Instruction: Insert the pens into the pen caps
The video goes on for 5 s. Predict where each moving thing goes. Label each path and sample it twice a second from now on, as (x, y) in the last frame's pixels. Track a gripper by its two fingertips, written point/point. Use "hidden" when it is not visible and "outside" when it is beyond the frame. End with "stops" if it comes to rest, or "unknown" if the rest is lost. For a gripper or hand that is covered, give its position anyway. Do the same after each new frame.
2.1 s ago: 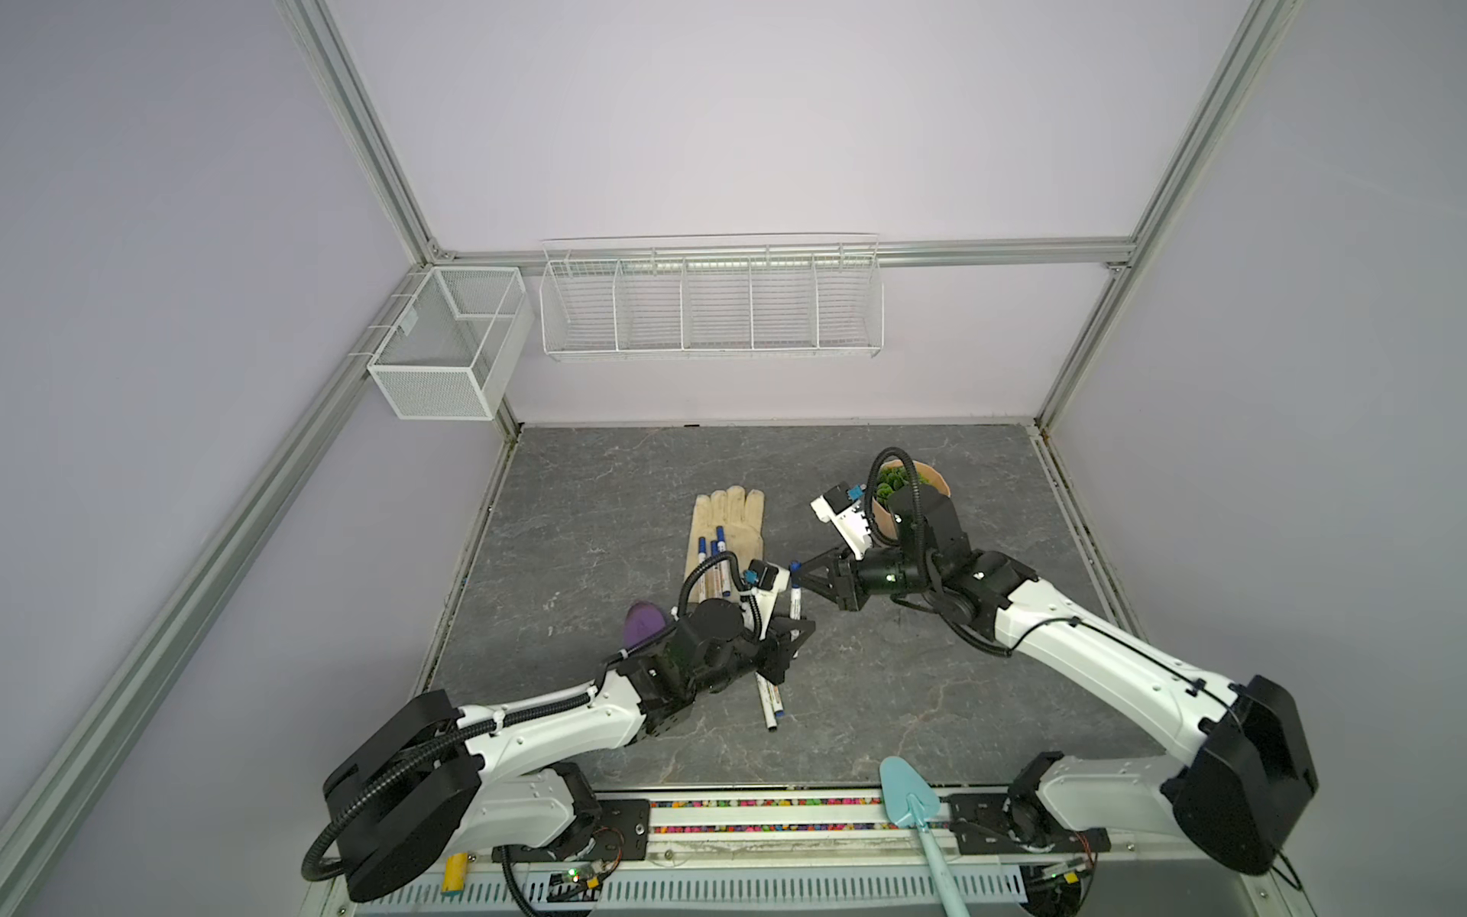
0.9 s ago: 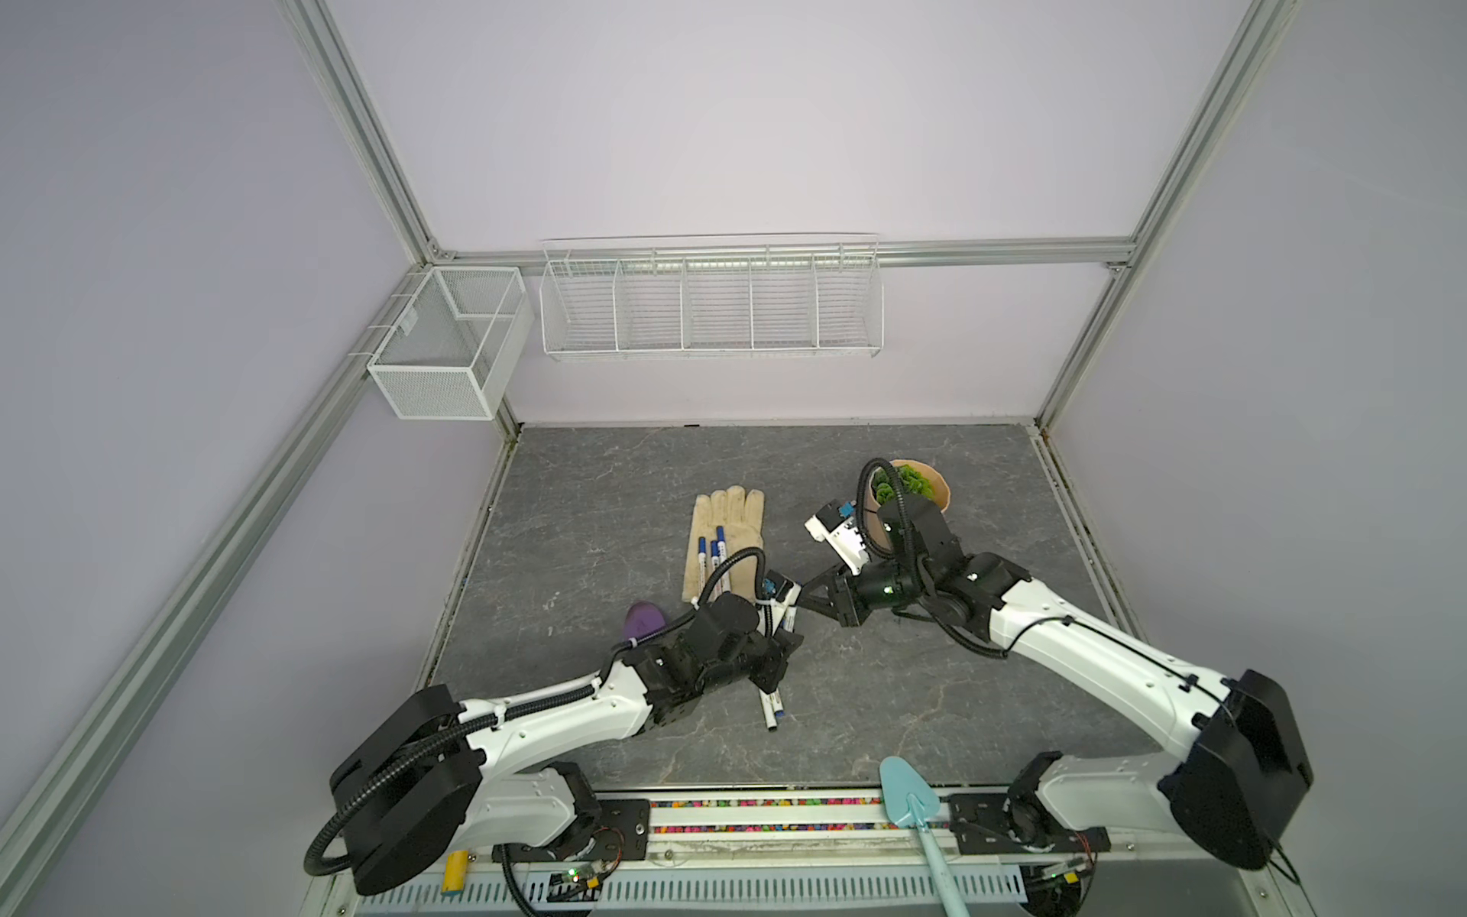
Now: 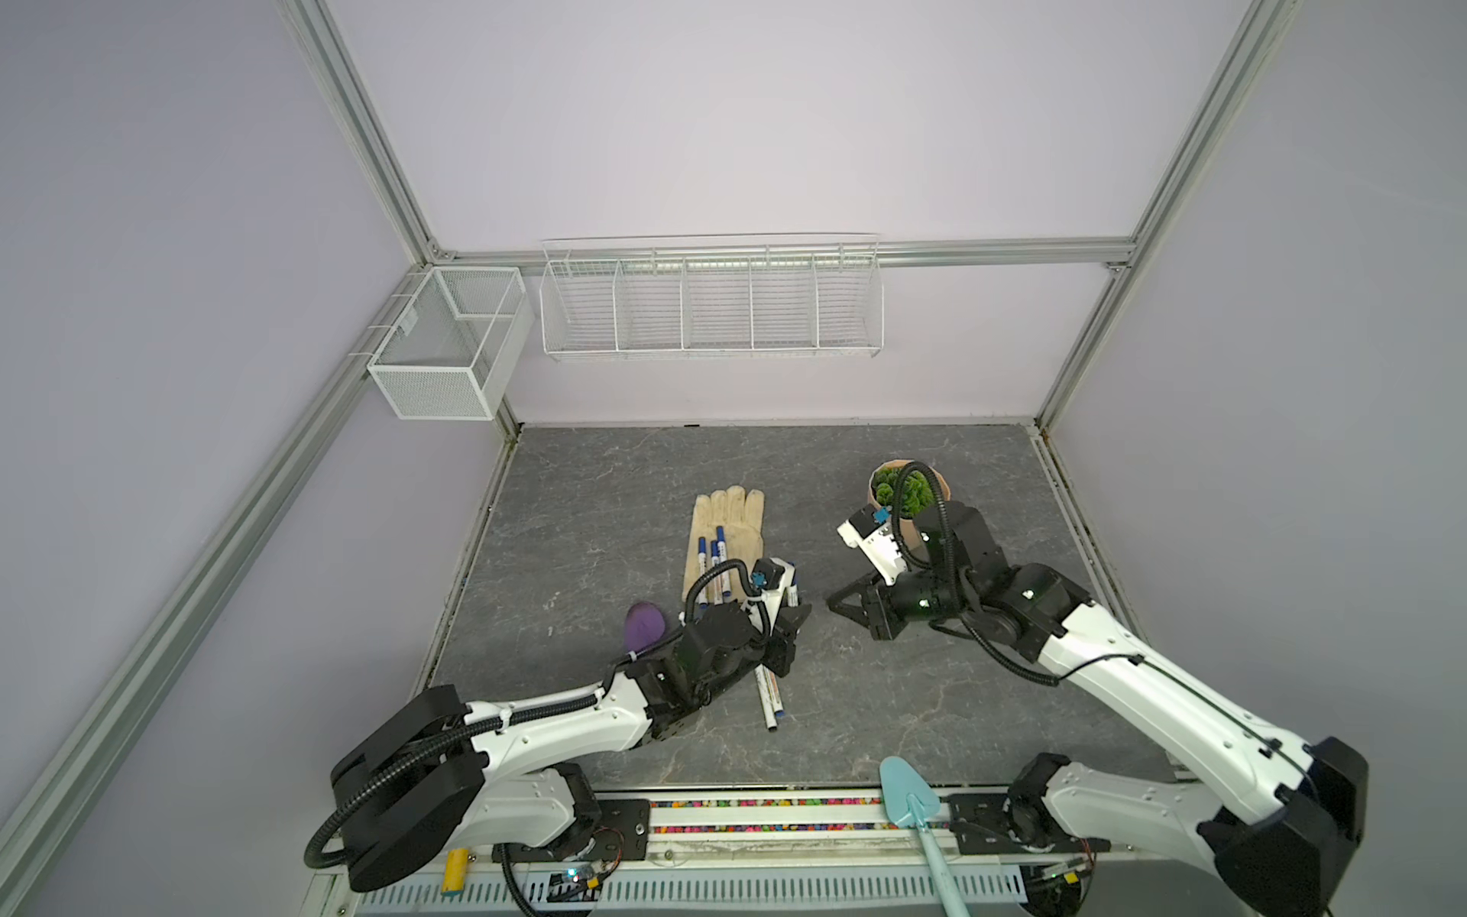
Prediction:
white pen: (791, 612) (807, 621) (809, 619) (800, 623) (783, 633) (776, 625) (775, 593) (761, 574) (744, 553) stops
blue pen cap: (793, 585) (809, 589) (811, 589) (804, 591) (791, 602) (785, 593) (785, 556) (765, 538) (747, 520) stops
left gripper: (784, 619)/(802, 621) (800, 628)/(818, 633) (802, 626)/(821, 630) (793, 631)/(811, 636) (775, 644)/(794, 648) (766, 637)/(784, 640) (764, 607)/(782, 609) (753, 587)/(771, 590) (737, 562)/(757, 565) (723, 577)/(747, 582) (697, 606)/(723, 617)
right gripper: (828, 596)/(830, 608) (816, 573)/(818, 587) (809, 564)/(811, 580) (797, 568)/(801, 583) (786, 580)/(790, 592) (800, 590)/(805, 601) (838, 590)/(843, 601) (846, 583)/(849, 594) (849, 585)/(854, 597) (838, 602)/(843, 614) (806, 636)/(812, 649)

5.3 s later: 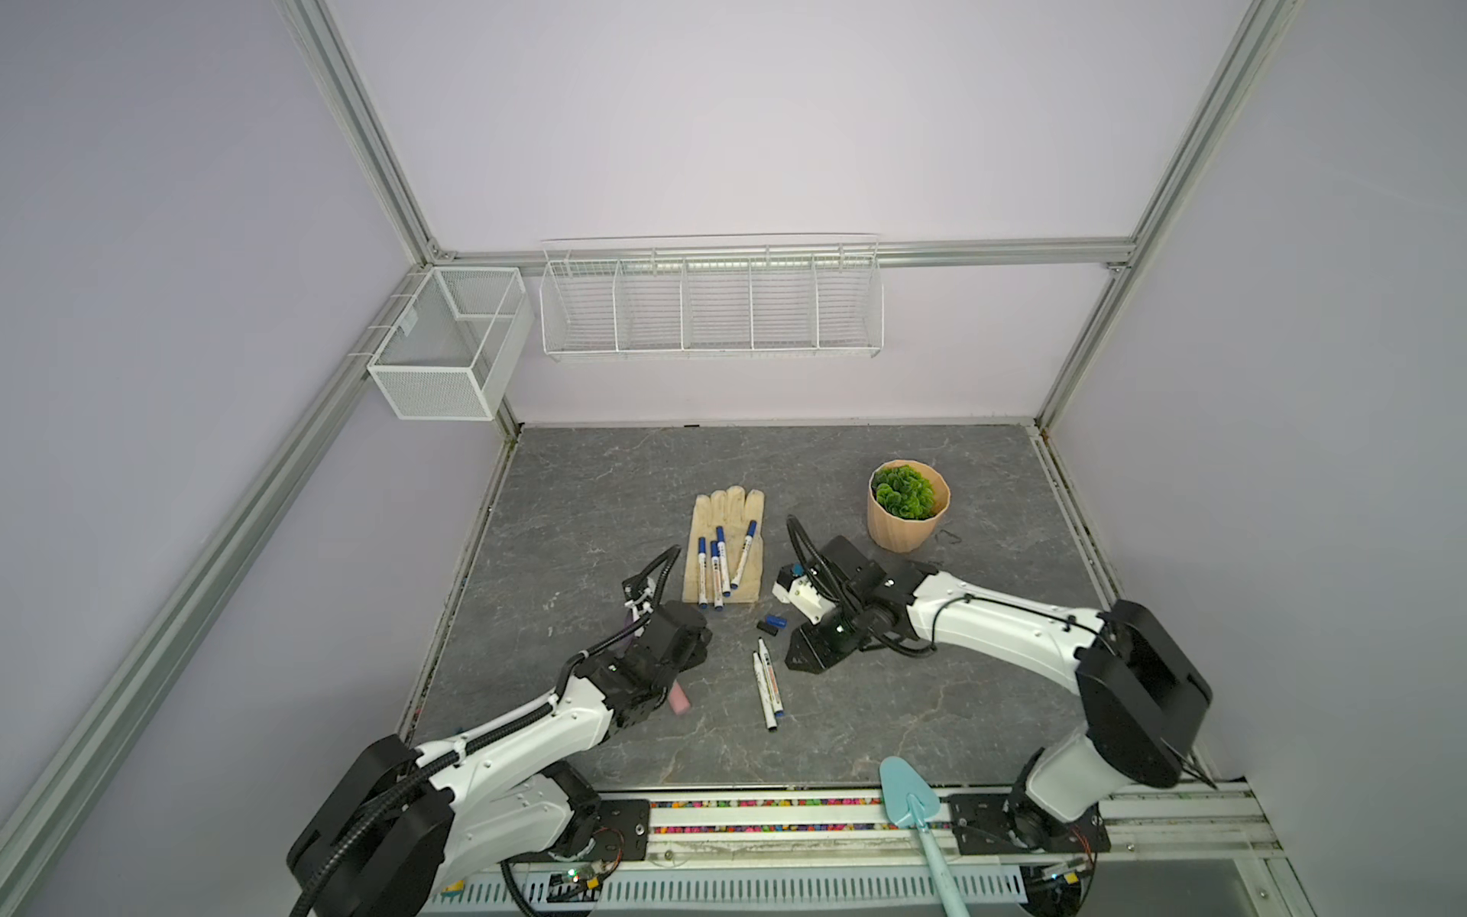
white pen: (770, 674) (770, 674) (786, 674) (829, 653) (824, 604) (802, 578) (791, 580) (777, 580) (724, 582) (683, 589) (687, 591)
left gripper: (681, 624)/(708, 637) (674, 630)/(701, 644) (676, 630)/(704, 644) (693, 624)/(718, 638) (743, 619)/(770, 630) (775, 614)/(801, 622) (779, 609)/(804, 616) (768, 610)/(789, 614) (718, 614)/(738, 614) (683, 617)/(704, 614) (685, 621)/(706, 616)
right gripper: (786, 656)/(793, 669) (763, 667)/(782, 676) (777, 672)/(791, 674) (821, 654)/(835, 653) (818, 601)/(827, 607) (799, 572)/(803, 583) (790, 575)/(793, 584) (793, 582)/(795, 594) (770, 635)/(779, 649) (756, 644)/(773, 656) (758, 642)/(773, 654)

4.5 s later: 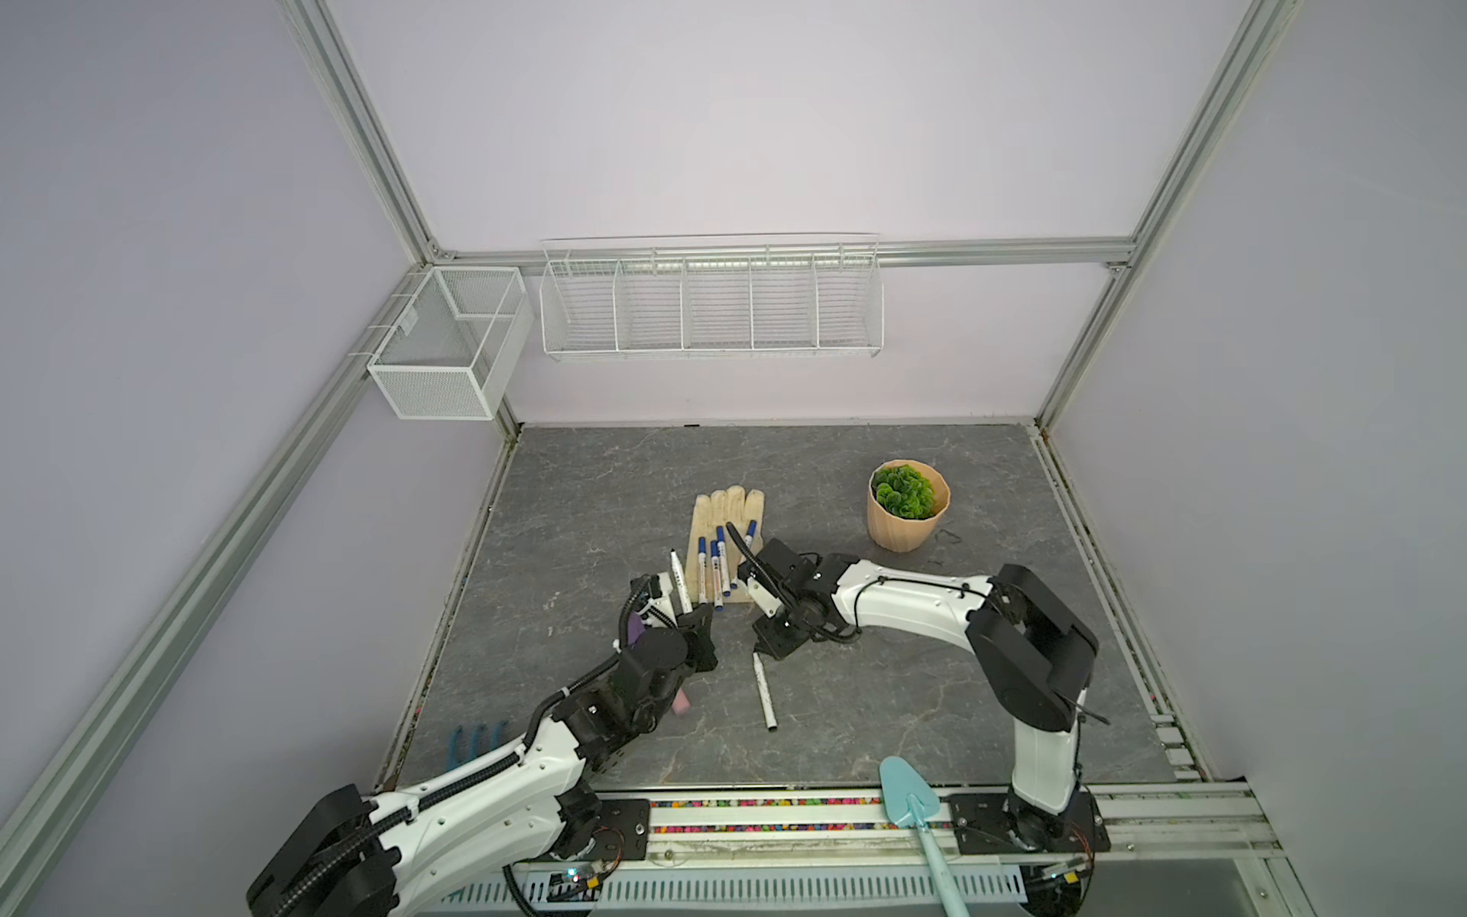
white pen: (683, 589) (687, 591) (706, 593) (733, 591) (760, 595) (786, 598) (791, 600) (793, 604) (799, 607) stops
left gripper: (683, 617)/(704, 614) (685, 621)/(706, 616) (702, 621)/(723, 621) (727, 621)/(747, 624) (750, 623)/(769, 627) (772, 625)/(791, 630) (777, 626)/(795, 632) (779, 630)/(797, 635) (790, 629)/(809, 633) stops
right gripper: (756, 644)/(773, 656) (758, 642)/(773, 654) (772, 636)/(785, 647) (795, 626)/(807, 637) (801, 587)/(808, 599) (806, 549)/(809, 560) (801, 547)/(804, 558) (802, 553)/(804, 565) (806, 555)/(808, 566) (813, 559)/(814, 571) (818, 565)/(818, 577)

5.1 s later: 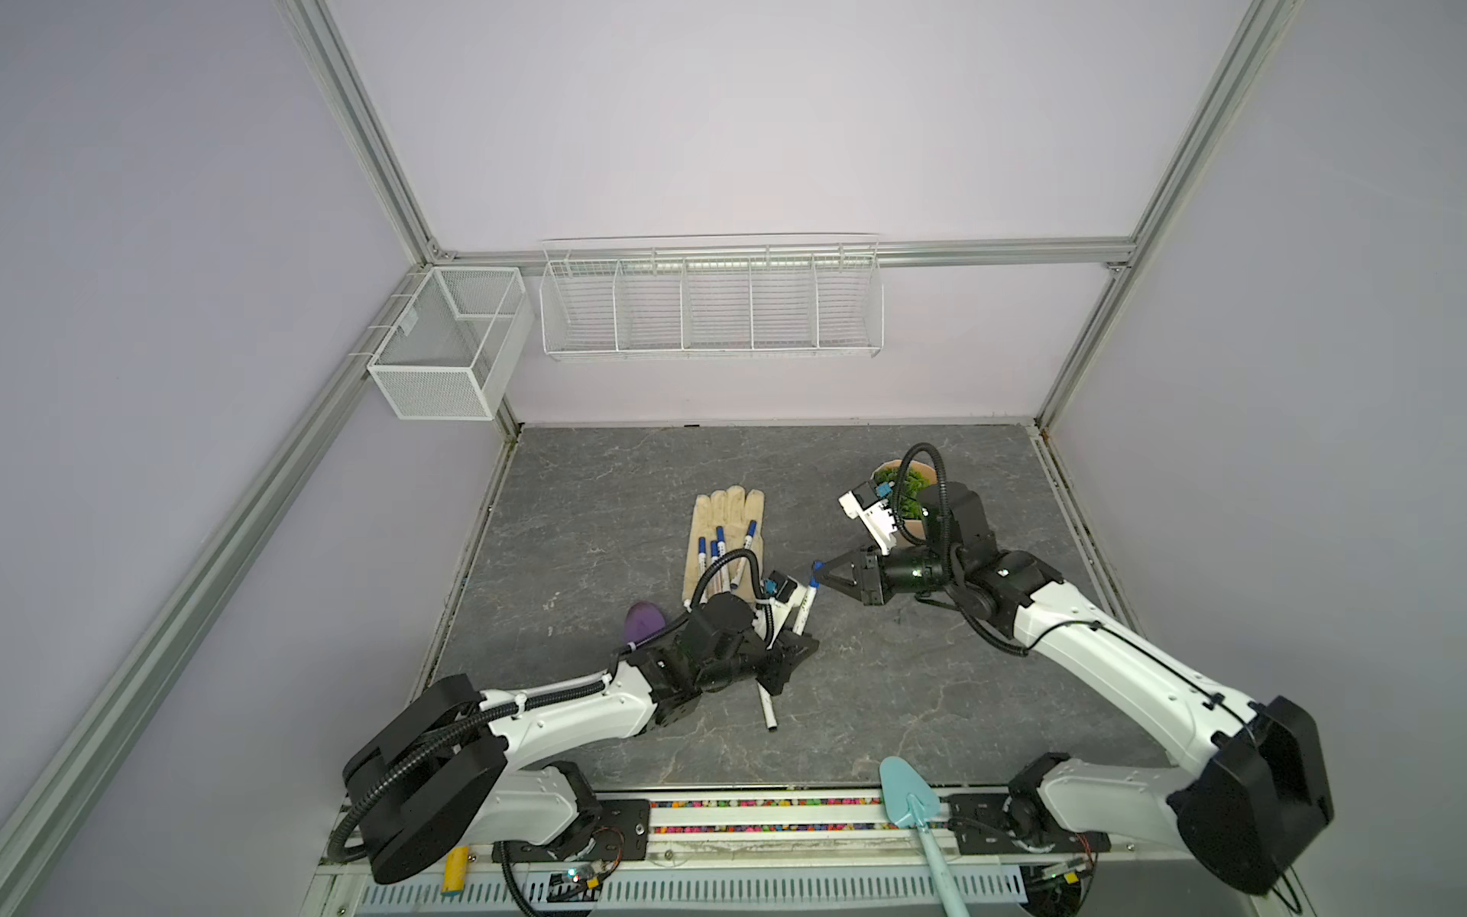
white pen: (743, 559) (743, 559) (743, 559) hidden (743, 559) hidden hidden (713, 571) (700, 587) (704, 575) (704, 575)
blue pen cap: (752, 530) (752, 530) (752, 530) hidden (752, 530) hidden hidden (684, 550) stops
white pen: (802, 617) (798, 619) (791, 591) (765, 557) (740, 550) hidden (724, 555) stops
blue pen cap: (816, 573) (812, 575) (801, 552) (766, 516) (738, 514) hidden (729, 523) stops
white pen with black end: (763, 690) (763, 690) (763, 690) (763, 690) (763, 690) (763, 690) (763, 690) (763, 690) (764, 690) (771, 682) (781, 642)
left gripper: (789, 637)/(809, 644) (784, 639)/(803, 646) (780, 612)/(798, 619) (760, 582)/(780, 585) (732, 575)/(753, 577) (723, 572)/(746, 574) (720, 569)/(749, 571) (679, 597)/(704, 611) (667, 605)/(692, 619) (673, 605)/(698, 619) (717, 603)/(743, 615)
right gripper: (818, 566)/(818, 578) (814, 571)/(814, 582) (807, 624)/(809, 638) (830, 617)/(835, 629) (838, 615)/(843, 627) (836, 622)/(842, 634) (822, 639)/(828, 650) (766, 682)/(784, 695) (752, 692)/(770, 696) (758, 684)/(771, 685) (772, 642)/(781, 646)

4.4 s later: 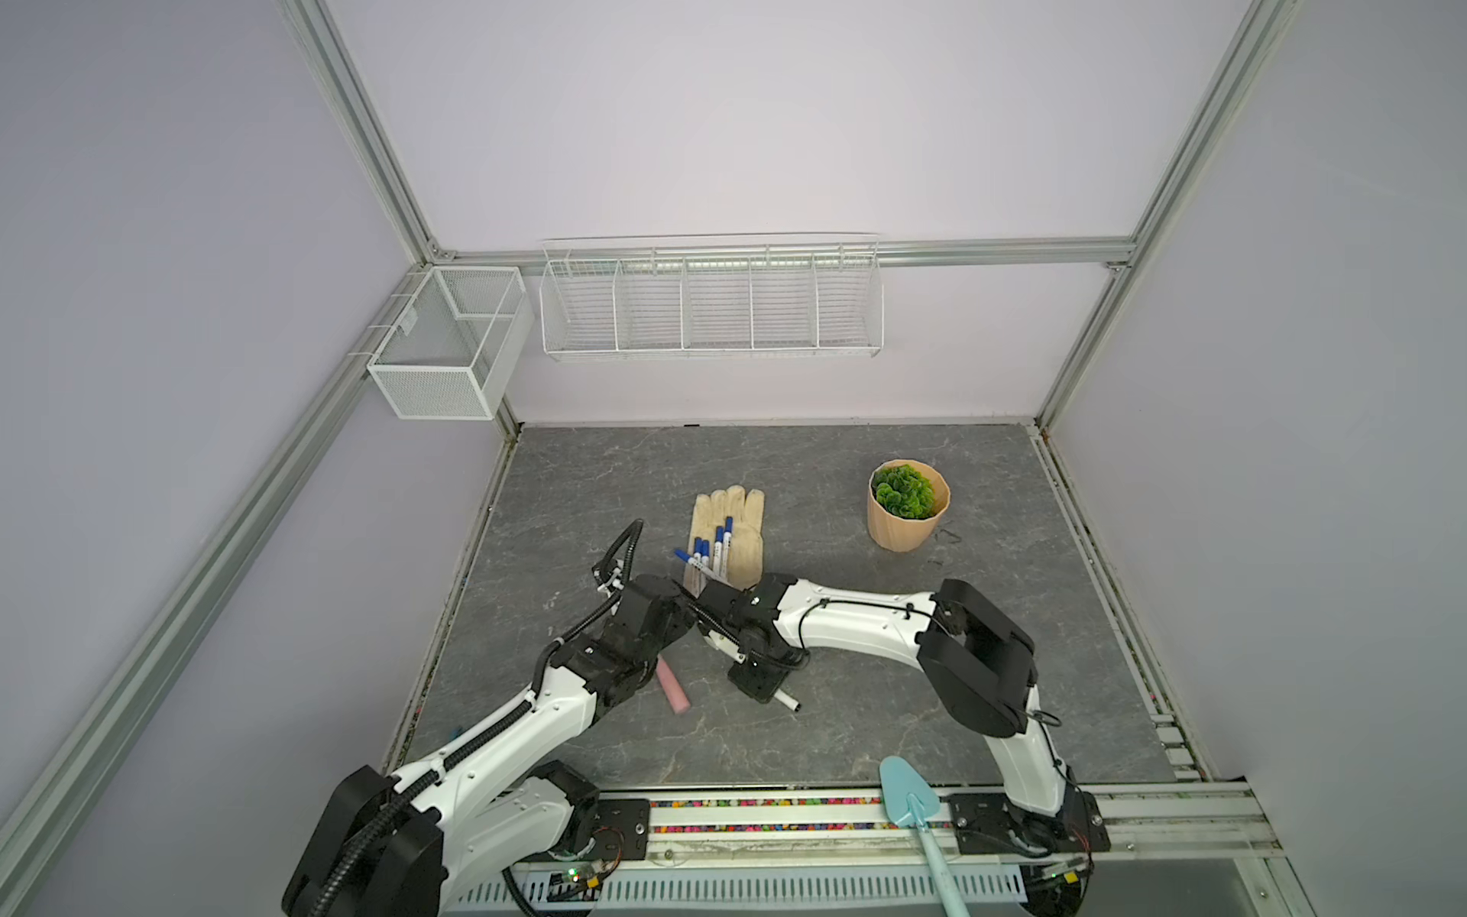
white pen with black end: (770, 688) (780, 648) (790, 608) (798, 575) (791, 573) (744, 573) (695, 585) (679, 592) (715, 595) (775, 591) (777, 595)
black pen cap: hidden hidden hidden (763, 651) (763, 651) (763, 651) hidden hidden (807, 575) (805, 559) (798, 555)
left gripper: (667, 605)/(692, 619) (711, 604)/(737, 616) (755, 602)/(782, 612) (791, 601)/(818, 608) (784, 594)/(802, 598) (738, 598)/(757, 600) (694, 608)/(712, 606) (680, 615)/(698, 612) (712, 618)/(730, 617) (766, 617)/(784, 619) (768, 619)/(787, 622)
right gripper: (756, 690)/(770, 690) (770, 647)/(780, 652) (784, 605)/(790, 613) (795, 571)/(798, 582) (796, 577)/(799, 590) (784, 615)/(792, 627) (761, 643)/(774, 655) (760, 640)/(774, 652) (790, 591)/(801, 604) (800, 550)/(807, 564) (794, 545)/(800, 559)

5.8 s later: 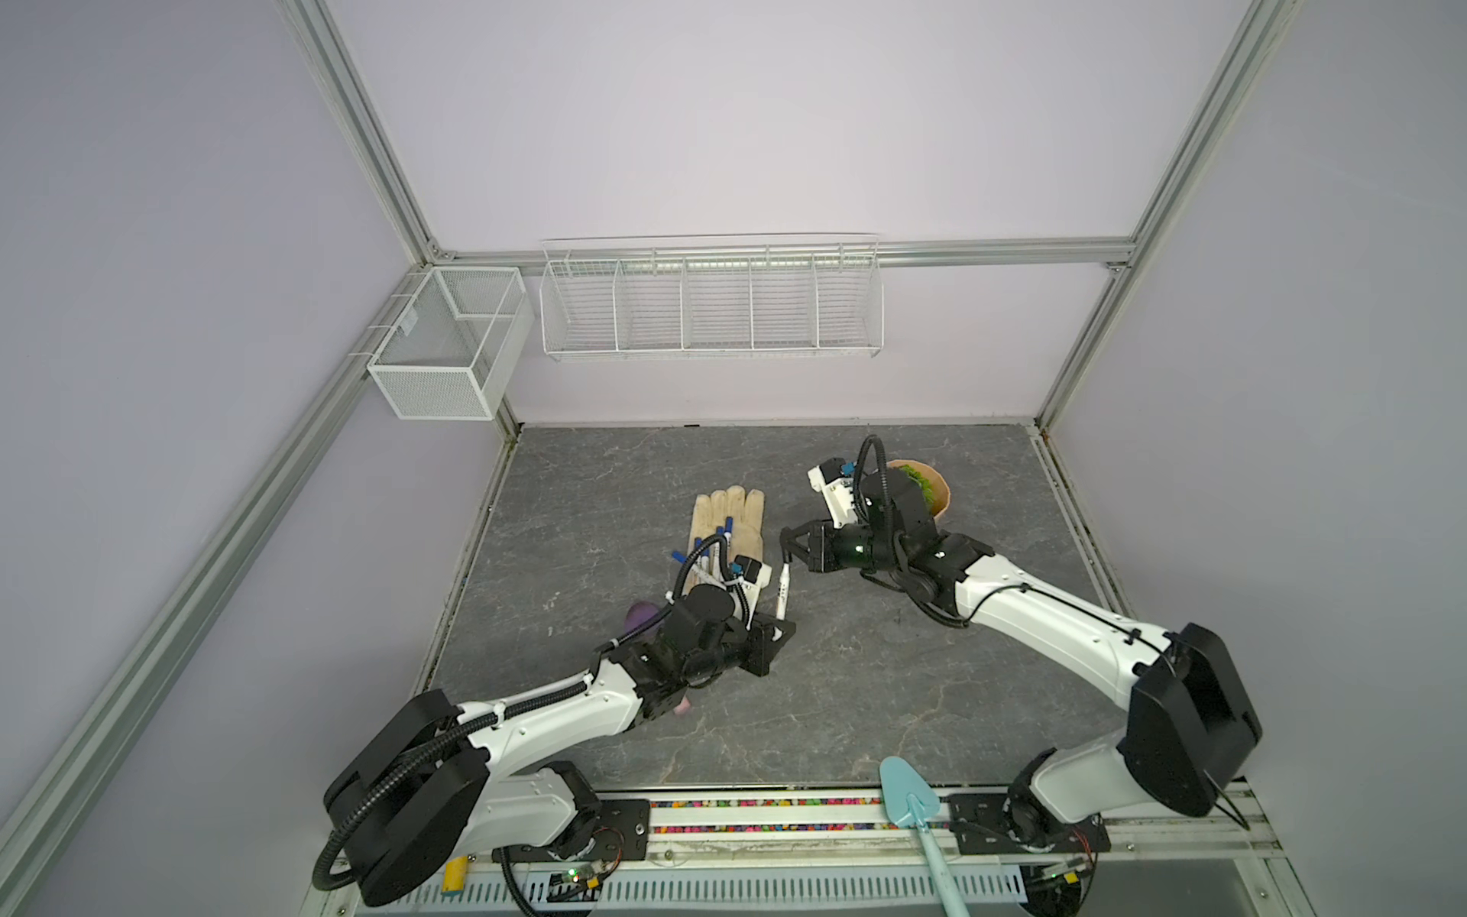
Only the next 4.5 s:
white pen with black end: (782, 601) (785, 611) (786, 623) (782, 634) (776, 639) (772, 641) (769, 641) (774, 635) (763, 597) (752, 560)
black pen cap: (786, 548) (791, 564) (794, 580) (792, 594) (788, 600) (783, 602) (781, 602) (790, 596) (772, 563) (754, 529)
left gripper: (773, 624)/(791, 628) (775, 635)/(793, 640) (775, 646)/(793, 651) (769, 655)/(787, 661) (761, 658)/(779, 665) (757, 658)/(775, 665) (755, 657)/(773, 664) (758, 651)/(777, 658) (750, 616)/(769, 620) (742, 580)/(761, 583)
right gripper: (784, 536)/(789, 550) (789, 551)/(793, 565) (794, 567)/(797, 580) (792, 580)/(796, 592) (788, 586)/(792, 598) (782, 588)/(787, 599) (779, 589)/(783, 600) (792, 585)/(797, 596) (813, 588)/(817, 599) (833, 591)/(838, 602)

